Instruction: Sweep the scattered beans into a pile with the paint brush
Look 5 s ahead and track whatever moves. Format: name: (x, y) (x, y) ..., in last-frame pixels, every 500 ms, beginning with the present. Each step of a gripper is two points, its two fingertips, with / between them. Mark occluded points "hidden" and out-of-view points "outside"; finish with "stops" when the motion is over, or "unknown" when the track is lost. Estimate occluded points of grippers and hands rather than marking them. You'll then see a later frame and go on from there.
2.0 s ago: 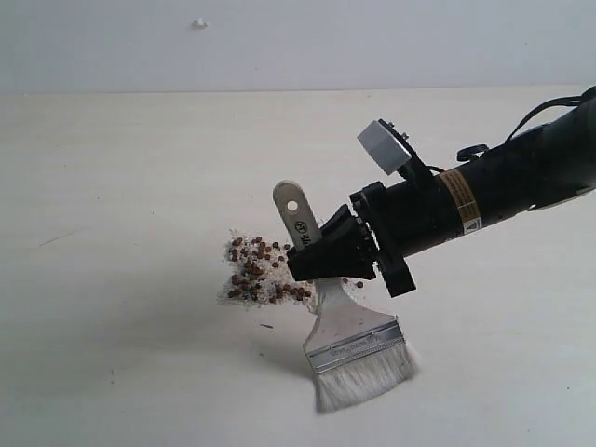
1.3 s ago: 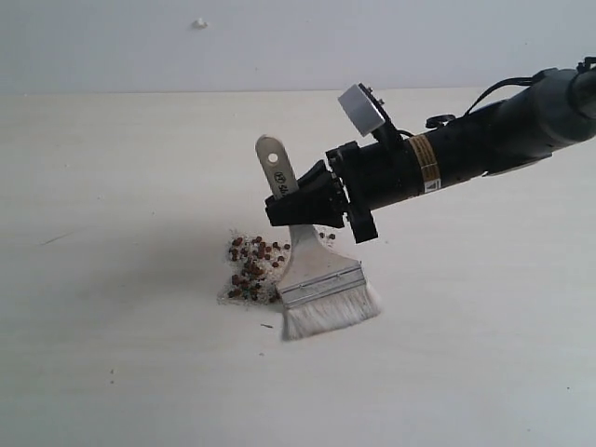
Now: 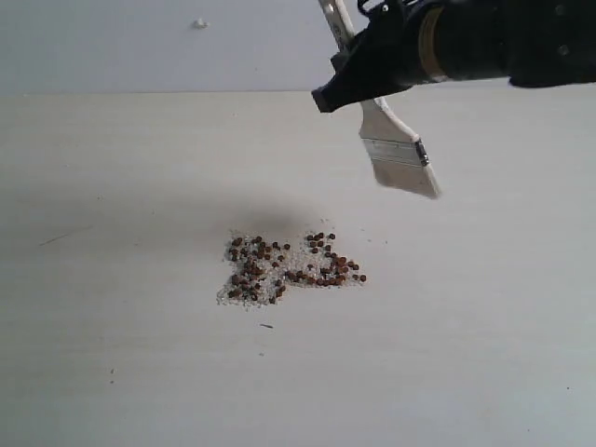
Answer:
wide paint brush with wooden handle: (384, 114) (386, 184) (374, 231) hidden hidden (346, 212) (311, 217) hidden hidden (379, 174) (421, 251)
brown beans and white grains: (283, 269) (283, 269) (279, 270) (268, 273) (265, 275) stops
black robot gripper: (335, 67)/(350, 61) (351, 145)/(365, 140) (325, 205)/(339, 200) (289, 224)/(304, 220) (265, 187)/(281, 182) (302, 177)/(317, 172) (285, 181)/(299, 177) (243, 208)/(257, 202) (243, 143)/(260, 137) (326, 113)/(342, 107) (378, 185)/(395, 182)

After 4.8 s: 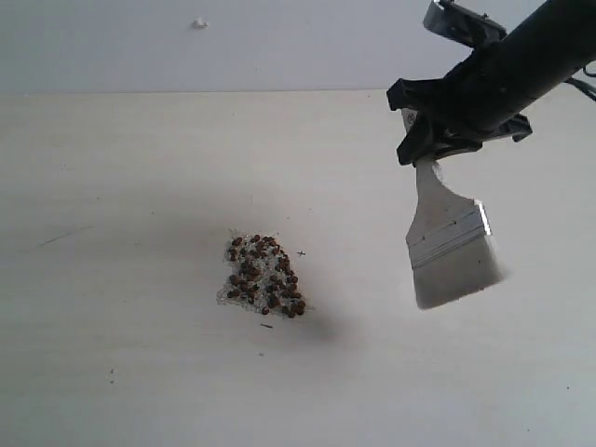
wide paint brush with wooden handle: (448, 227) (382, 287) (378, 299) (375, 311) (379, 310) (383, 300) stops
black robot gripper: (402, 159)/(419, 156) (342, 223)/(359, 220) (337, 237)/(352, 238) (332, 251)/(345, 256) (327, 253)/(343, 261) (325, 244)/(346, 254) outside outside outside outside outside

